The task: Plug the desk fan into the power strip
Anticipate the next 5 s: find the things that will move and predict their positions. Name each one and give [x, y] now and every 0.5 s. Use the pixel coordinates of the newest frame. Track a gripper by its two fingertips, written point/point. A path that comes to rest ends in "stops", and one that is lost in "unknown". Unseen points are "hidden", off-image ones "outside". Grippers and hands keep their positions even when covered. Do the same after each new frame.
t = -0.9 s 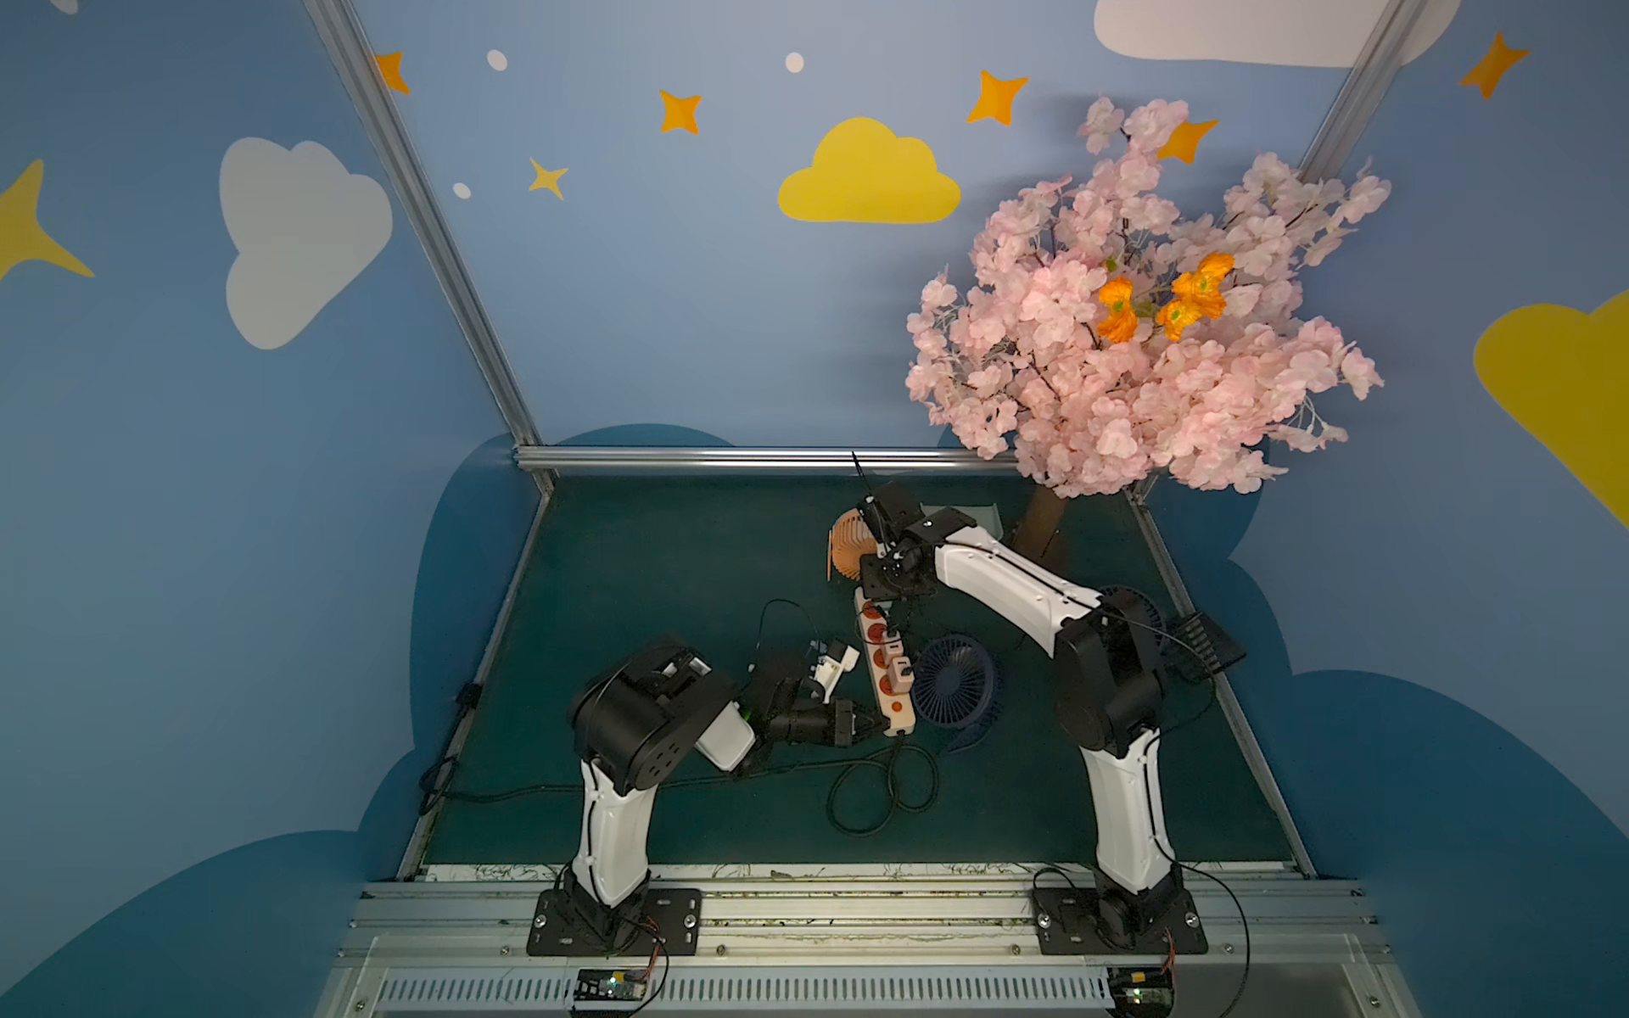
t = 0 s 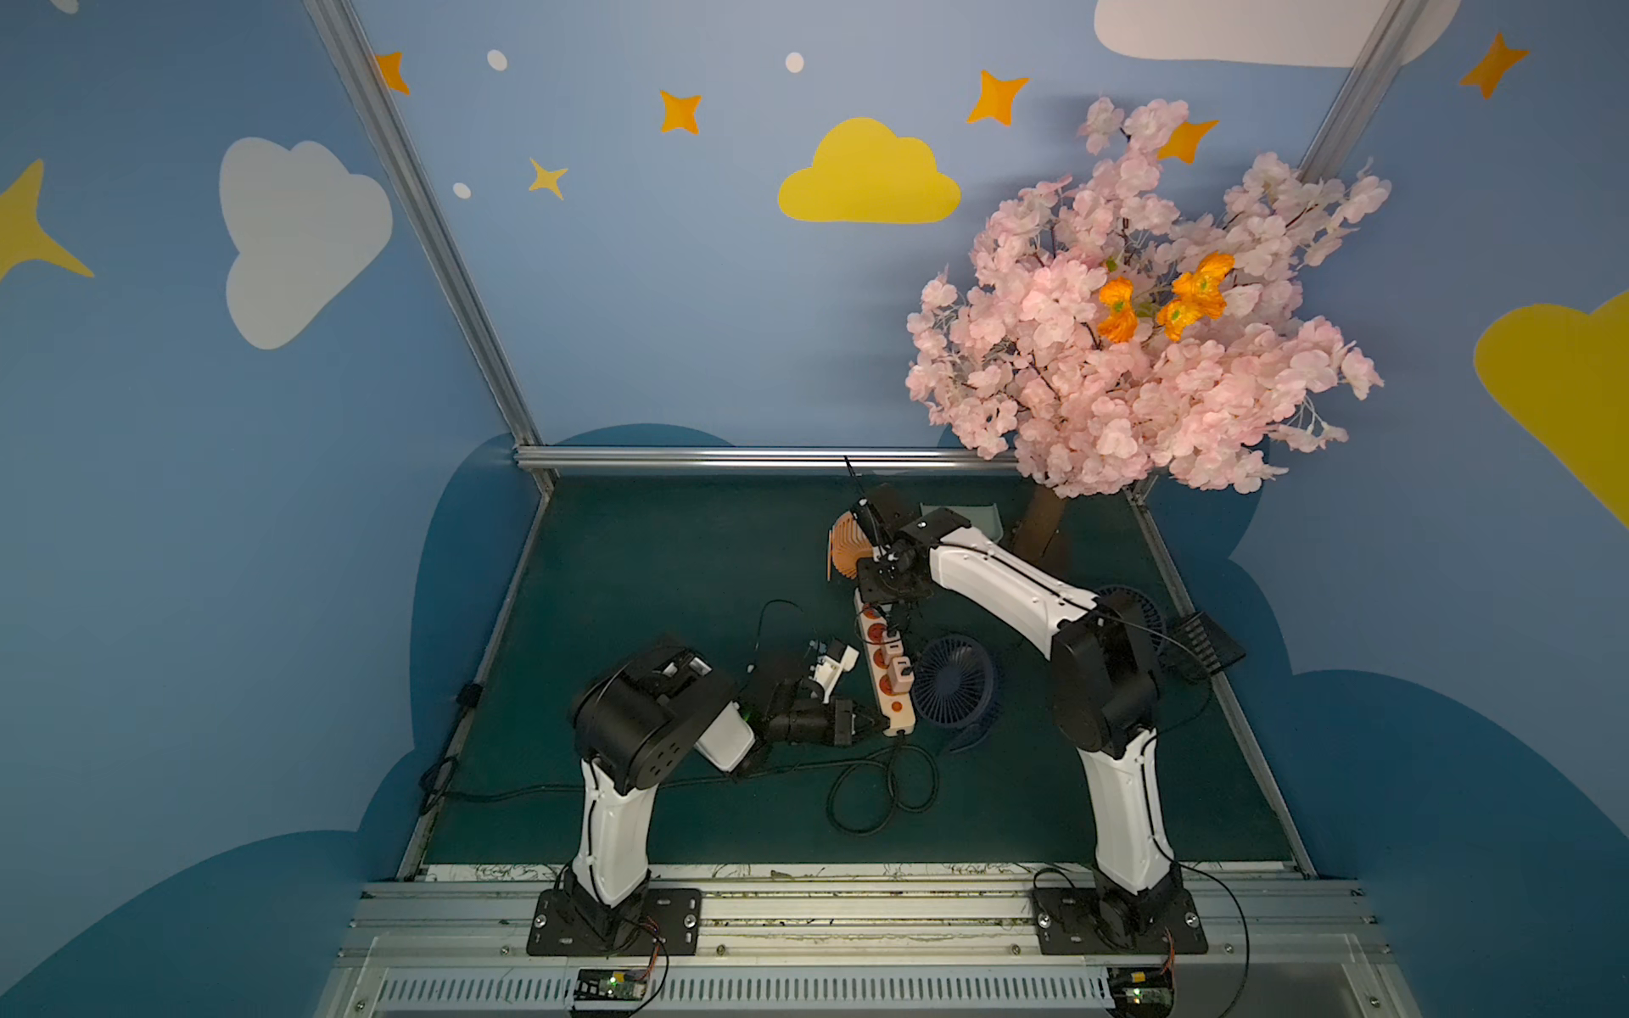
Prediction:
left gripper: [888, 730]/[883, 713] [888, 730]/[883, 713] [888, 730]/[883, 713] [888, 730]/[883, 713] [888, 730]/[883, 713] [887, 730]/[882, 713] [884, 730]/[879, 713] [879, 730]/[874, 713] [881, 720]/[876, 702] [871, 703]/[868, 683] [754, 669]/[751, 637]
right gripper: [881, 618]/[878, 603] [881, 618]/[878, 603] [879, 620]/[876, 605] [881, 621]/[879, 606] [883, 620]/[881, 604] [877, 618]/[874, 603] [880, 620]/[878, 605] [881, 619]/[879, 603] [871, 633]/[867, 608] [876, 606]/[873, 574] [1019, 651]/[1020, 618]

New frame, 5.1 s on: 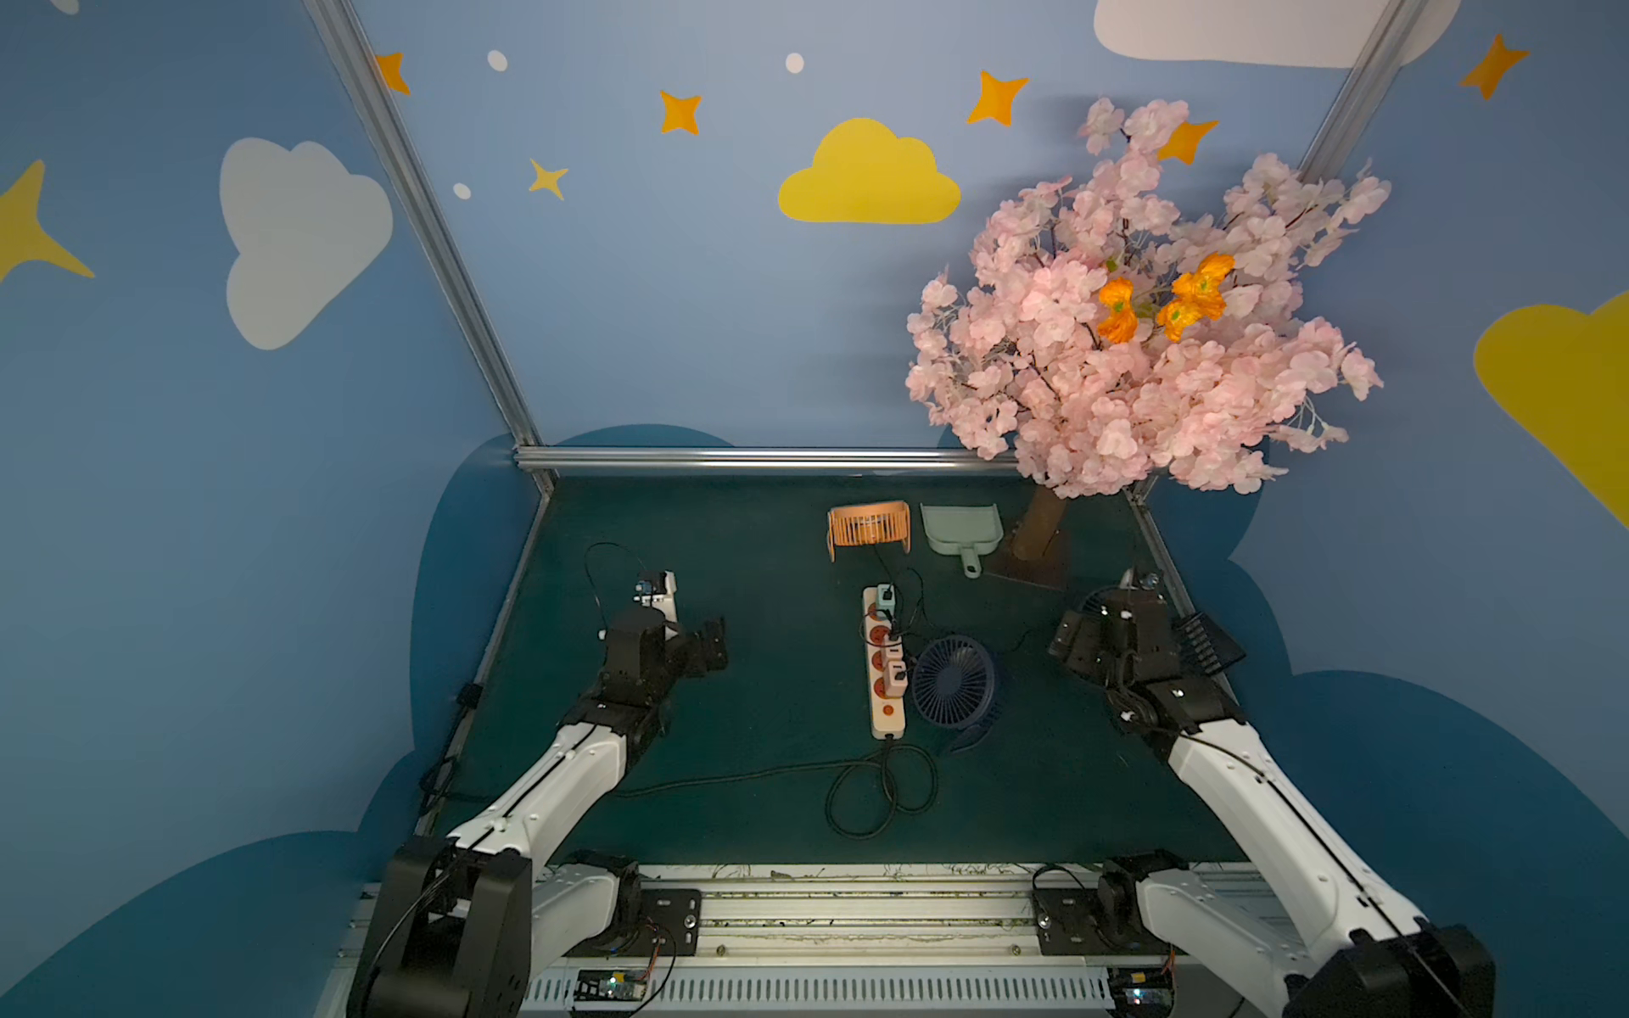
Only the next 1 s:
dark blue desk fan: [1120, 629] [1112, 626] [1069, 588]
right gripper: [1054, 664]/[1056, 631] [1079, 690]/[1089, 664] [1036, 664]/[1041, 636]

